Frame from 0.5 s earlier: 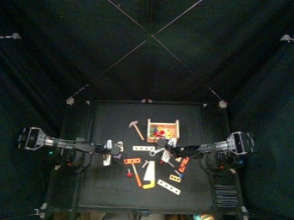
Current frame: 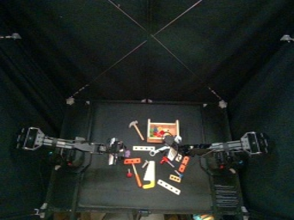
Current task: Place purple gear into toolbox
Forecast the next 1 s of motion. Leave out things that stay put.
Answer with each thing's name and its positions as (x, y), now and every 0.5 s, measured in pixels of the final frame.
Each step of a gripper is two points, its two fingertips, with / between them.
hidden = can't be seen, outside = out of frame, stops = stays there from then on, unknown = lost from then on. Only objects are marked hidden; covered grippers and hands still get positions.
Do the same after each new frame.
purple gear: (127, 154) (144, 136) (154, 131)
robot's left gripper: (129, 149)/(128, 159) (144, 131)/(145, 140) (156, 124)/(159, 133)

